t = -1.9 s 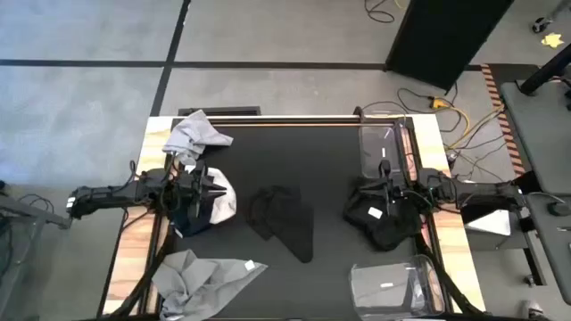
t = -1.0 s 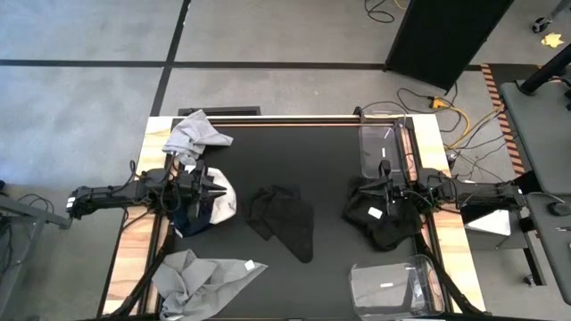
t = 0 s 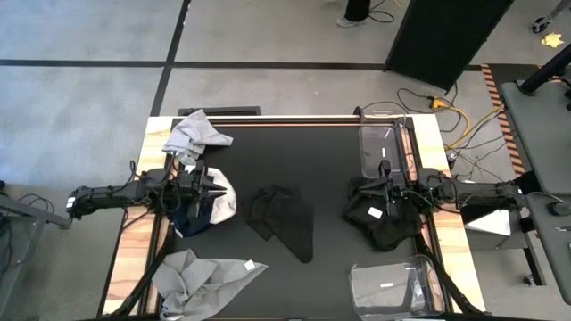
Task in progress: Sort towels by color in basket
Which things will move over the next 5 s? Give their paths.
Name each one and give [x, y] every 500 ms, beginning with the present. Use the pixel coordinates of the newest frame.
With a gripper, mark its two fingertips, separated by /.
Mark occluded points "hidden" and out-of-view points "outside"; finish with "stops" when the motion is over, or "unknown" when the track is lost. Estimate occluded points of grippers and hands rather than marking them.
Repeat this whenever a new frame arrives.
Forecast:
black towel with white tag: [382, 215] [382, 215] [382, 215] [382, 215] [382, 215] [382, 215] [382, 214] [372, 176] [363, 138] [356, 108] [362, 113]
right gripper: [359, 187]/[359, 191] [362, 182]/[362, 185] [355, 187]/[357, 194] [344, 214]/[351, 229] [350, 212]/[364, 243] [359, 212]/[372, 241] [367, 213]/[370, 220] [364, 178]/[367, 185] [362, 144]/[365, 150] [360, 116]/[363, 121] [363, 115]/[365, 121]

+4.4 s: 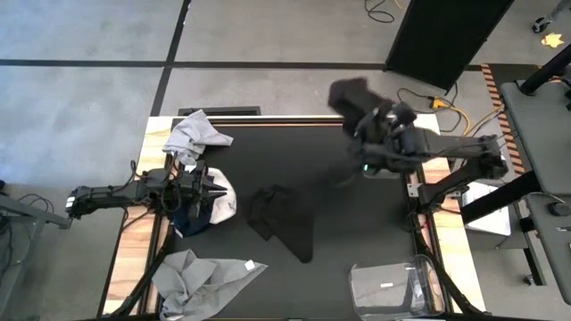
black towel with white tag: [355, 107] [361, 112] [367, 118] [373, 123] [380, 136] [380, 140] [379, 142] [380, 145] stops
right gripper: [360, 116]/[362, 121] [363, 115]/[364, 121] [365, 115]/[366, 121] [368, 114]/[368, 120] [380, 124]/[380, 130] [380, 131]/[380, 137] [378, 137]/[378, 143] [380, 143]/[380, 149] [379, 147]/[381, 151] stops

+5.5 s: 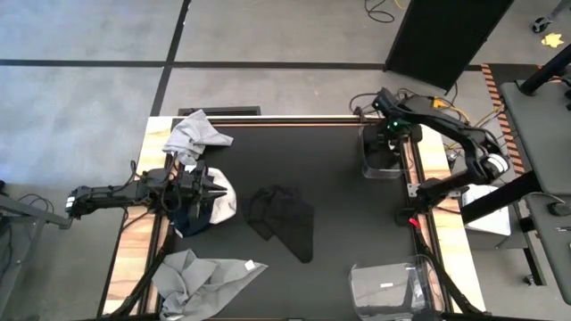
black towel: [284, 219] [284, 219] [284, 219] [284, 219] [287, 217] [301, 190] [350, 133] [396, 111] [400, 141] [396, 136] [392, 128]
right gripper: [380, 136]/[387, 144] [370, 139]/[372, 153] [318, 182]/[324, 204] [286, 193]/[292, 220] [284, 200]/[287, 214] [301, 184]/[303, 190] [352, 134]/[354, 140] [403, 103]/[403, 110] [404, 131]/[403, 137] [400, 127]/[400, 133] [396, 123]/[396, 129]

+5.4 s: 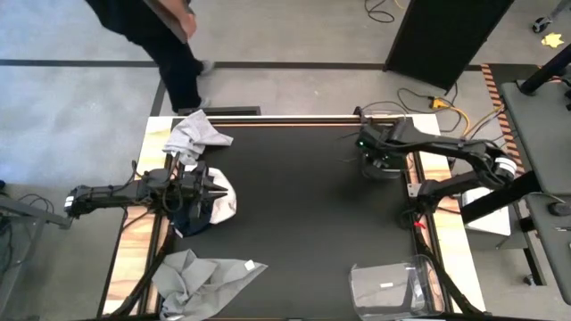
right gripper: [387, 143]/[387, 149] [383, 144]/[385, 150] [379, 145]/[383, 150] [376, 145]/[382, 149] [376, 142]/[381, 146] [375, 140]/[380, 143] [377, 141]/[381, 145] [375, 148]/[380, 152] [379, 147]/[384, 149] [378, 141]/[383, 144] [375, 138]/[379, 143]

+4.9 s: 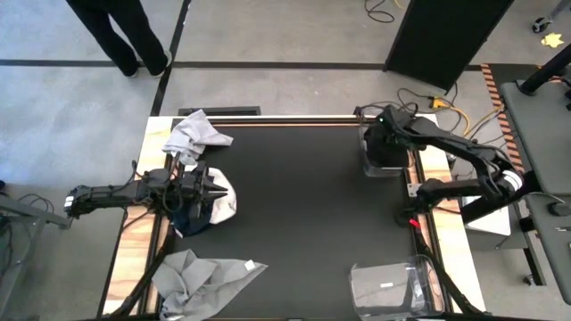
left gripper: [227, 188]/[227, 193] [227, 188]/[227, 193] [227, 188]/[227, 193] [227, 188]/[227, 193] [227, 188]/[227, 193] [227, 188]/[227, 193] [227, 188]/[227, 193] [227, 188]/[227, 193] [223, 183]/[222, 188] [219, 175]/[218, 180] [218, 181]/[215, 193]
right gripper: [376, 136]/[379, 141] [374, 143]/[378, 147] [372, 134]/[375, 139] [374, 131]/[377, 136] [376, 140]/[380, 144] [375, 134]/[380, 137] [371, 135]/[375, 139] [355, 144]/[357, 149] [340, 168]/[341, 172] [335, 186]/[336, 190] [335, 193]/[336, 198]

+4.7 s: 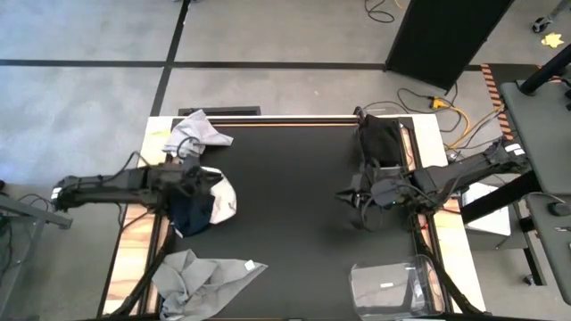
navy blue towel: [192, 210] [192, 210] [190, 211] [190, 211] [192, 211] [192, 215] [197, 213] [209, 205] [237, 198] [274, 191] [304, 185]
white towel: [218, 195] [218, 195] [217, 197] [221, 199] [224, 201] [221, 206] stops
left gripper: [222, 174]/[222, 178] [215, 186]/[210, 203] [208, 200]/[203, 214] [207, 206]/[203, 213] [211, 200]/[205, 213] [209, 199]/[207, 220] [209, 196]/[211, 214] [214, 187]/[211, 195] [238, 181]/[234, 186] [274, 177]/[271, 182] [303, 174]/[301, 179]

